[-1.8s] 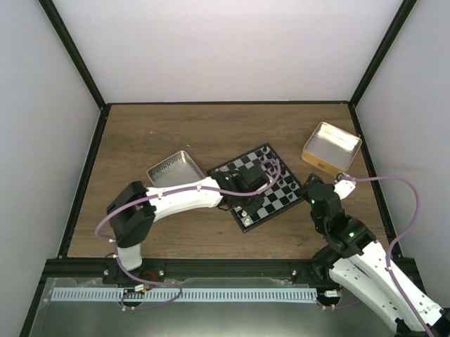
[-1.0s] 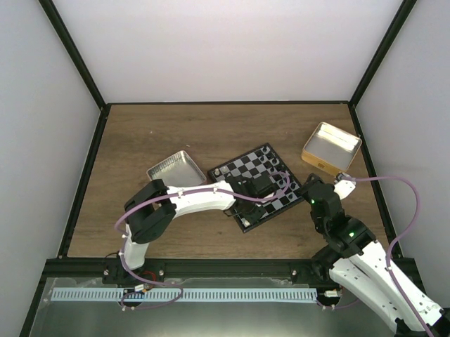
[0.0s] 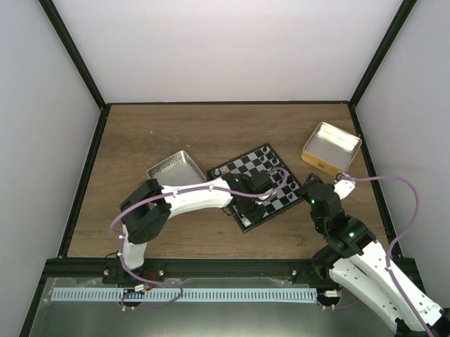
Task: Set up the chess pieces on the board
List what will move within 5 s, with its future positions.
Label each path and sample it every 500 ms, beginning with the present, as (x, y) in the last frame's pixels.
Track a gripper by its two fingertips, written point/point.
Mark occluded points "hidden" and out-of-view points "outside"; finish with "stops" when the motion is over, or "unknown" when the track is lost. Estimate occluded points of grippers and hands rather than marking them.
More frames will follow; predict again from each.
left gripper: (256, 216)/(252, 219) (206, 177)/(200, 179) (171, 164)/(165, 165) (160, 169)/(155, 169) (156, 175)/(152, 175) (153, 180)/(147, 181) (160, 174)/(155, 176) (178, 168)/(174, 172) (187, 169)/(183, 173) (188, 170)/(184, 173) (191, 165)/(188, 168)
right gripper: (297, 192)/(311, 175) (289, 189)/(301, 171) (283, 186)/(293, 169) (279, 184)/(288, 168) (278, 183)/(285, 168) (277, 183)/(284, 167) (277, 182)/(284, 167) (278, 183)/(286, 168) (278, 184)/(286, 168) (276, 184)/(284, 168) (257, 182)/(260, 168)

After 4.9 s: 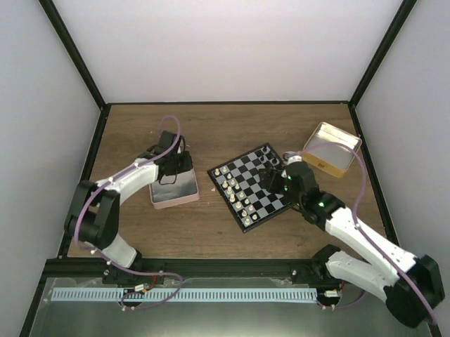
white chess piece: hidden hidden (218, 161) (217, 163) (222, 162) (226, 160) hidden hidden hidden hidden (221, 178)
left gripper: (188, 166)/(186, 168) (206, 164)/(205, 167) (217, 163)/(217, 166) (216, 164)/(215, 168) (209, 161)/(207, 166) (202, 157)/(199, 164) (197, 153)/(194, 163) (197, 154)/(194, 163) (198, 155)/(195, 164) (198, 155)/(195, 164) (194, 154)/(192, 164)
right gripper: (259, 183)/(263, 169) (239, 170)/(238, 160) (224, 163)/(221, 157) (219, 165)/(219, 162) (223, 163)/(223, 159) (226, 165)/(226, 160) (222, 175)/(223, 170) (221, 177)/(223, 173) (220, 180)/(222, 176) (219, 180)/(223, 176) (223, 169)/(222, 161)

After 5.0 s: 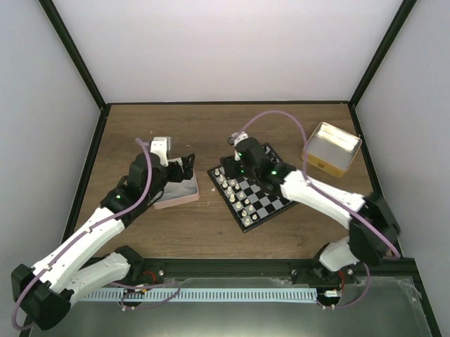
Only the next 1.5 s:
left gripper: (194, 154)/(191, 164) (168, 150)/(167, 166) (123, 157)/(139, 162) (86, 162)/(117, 158)
right gripper: (223, 168)/(221, 159) (272, 177)/(272, 157) (303, 167)/(321, 161) (328, 159)/(361, 165)

